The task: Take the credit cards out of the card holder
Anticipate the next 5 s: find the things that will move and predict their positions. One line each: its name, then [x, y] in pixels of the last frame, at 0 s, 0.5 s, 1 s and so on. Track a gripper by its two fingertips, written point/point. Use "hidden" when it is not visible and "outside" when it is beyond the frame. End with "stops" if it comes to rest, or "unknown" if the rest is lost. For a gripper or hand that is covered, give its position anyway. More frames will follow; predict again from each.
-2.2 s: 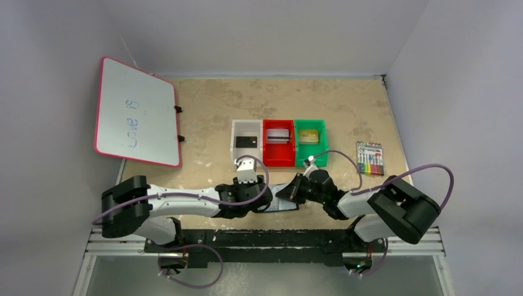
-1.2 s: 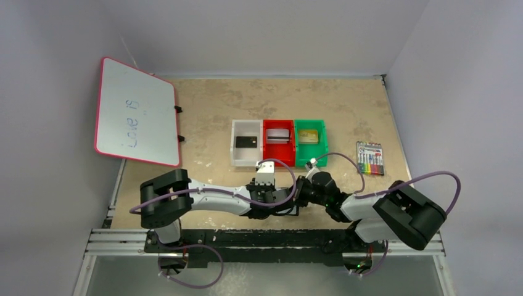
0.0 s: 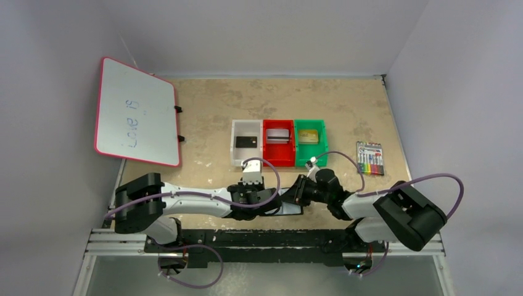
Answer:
robot's left gripper: [257, 193]/[261, 193] [261, 196]/[266, 196] [265, 199]/[270, 200] [265, 197]/[267, 197] [264, 197]/[264, 197] [264, 198]/[264, 198] [264, 198]/[264, 198] [265, 199]/[265, 199] [265, 199]/[265, 199] [254, 192]/[263, 191] [267, 195]/[275, 194]

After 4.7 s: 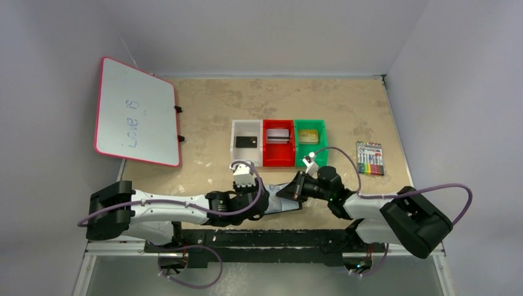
robot's left gripper: [259, 194]/[268, 193] [264, 195]/[272, 194] [273, 197]/[279, 196] [268, 198]/[275, 195] [279, 196]/[281, 195] [289, 194]/[291, 194] [301, 199]/[307, 200] [293, 195]/[300, 195] [283, 192]/[290, 192] [285, 195]/[292, 195] [279, 195]/[286, 194]
robot's right gripper: [276, 194]/[276, 194] [277, 194]/[277, 194] [278, 195]/[278, 195] [278, 193]/[278, 193] [280, 194]/[280, 194] [293, 177]/[304, 182] [310, 178]/[321, 187] [306, 181]/[312, 186] [301, 192]/[306, 194] [301, 193]/[306, 196] [294, 192]/[294, 192]

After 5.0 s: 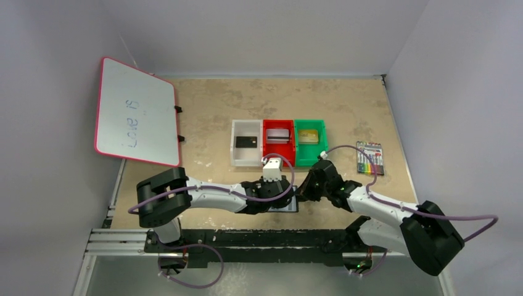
robot's left gripper: [280, 195]/[286, 195] [277, 194]/[282, 193] [279, 194]/[280, 193] [280, 194]/[281, 194] [281, 195]/[282, 195] [284, 197]/[285, 197] [277, 192]/[279, 192] [267, 197]/[269, 197] stops
robot's right gripper: [294, 192]/[294, 192] [291, 191]/[291, 191] [290, 189]/[292, 190] [290, 189]/[294, 190] [284, 191]/[287, 191] [284, 190]/[286, 190] [290, 190]/[295, 191] [290, 195]/[295, 196] [287, 195]/[289, 195] [282, 193]/[286, 193] [275, 199]/[279, 198]

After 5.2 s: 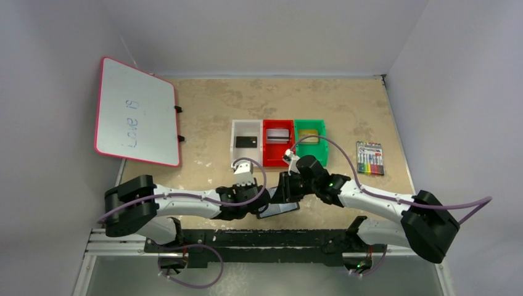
robot's left gripper: [258, 197]/[260, 196] [254, 197]/[257, 196] [257, 199]/[262, 198] [262, 198]/[266, 198] [262, 198]/[265, 197] [261, 197]/[264, 197] [263, 194]/[267, 193] [273, 197]/[276, 197] stops
robot's right gripper: [270, 201]/[274, 200] [276, 199]/[279, 199] [277, 200]/[280, 200] [278, 201]/[279, 201] [282, 197]/[282, 197] [289, 195]/[289, 195] stops

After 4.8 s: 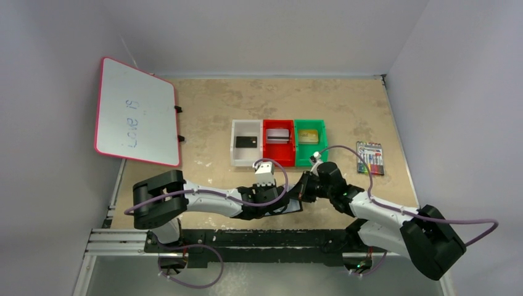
silver credit card: [290, 195] [289, 180] [292, 152] [286, 143] [277, 139] hidden hidden hidden hidden hidden hidden
robot's left gripper: [277, 198]/[278, 198] [269, 194]/[273, 194] [236, 174]/[251, 170] [214, 170]/[231, 165] [211, 172]/[228, 167] [206, 172]/[223, 166] [206, 173]/[223, 168] [207, 174]/[224, 169] [209, 175]/[226, 170] stops
robot's right gripper: [285, 195]/[285, 195] [292, 181]/[292, 181] [299, 153]/[299, 153] [290, 139]/[290, 139] [284, 133]/[284, 133] [280, 132]/[280, 132] [278, 126]/[278, 126] [280, 127]/[280, 127] [278, 129]/[278, 126] [276, 135]/[278, 127] [274, 140]/[277, 126]

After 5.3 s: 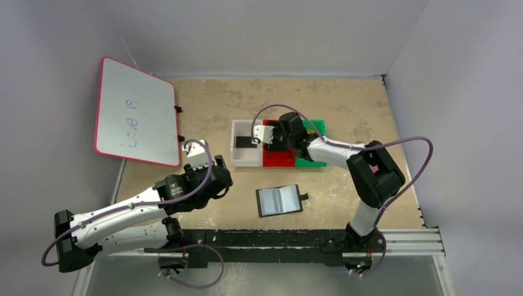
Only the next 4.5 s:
robot's right gripper: [274, 139]/[277, 125] [277, 131]/[281, 122] [275, 141]/[276, 141] [275, 143]/[275, 143] [277, 134]/[277, 134] [274, 132]/[280, 131] [279, 138]/[293, 136] [283, 162]/[298, 160] [262, 207]/[278, 202] [261, 204]/[274, 201]

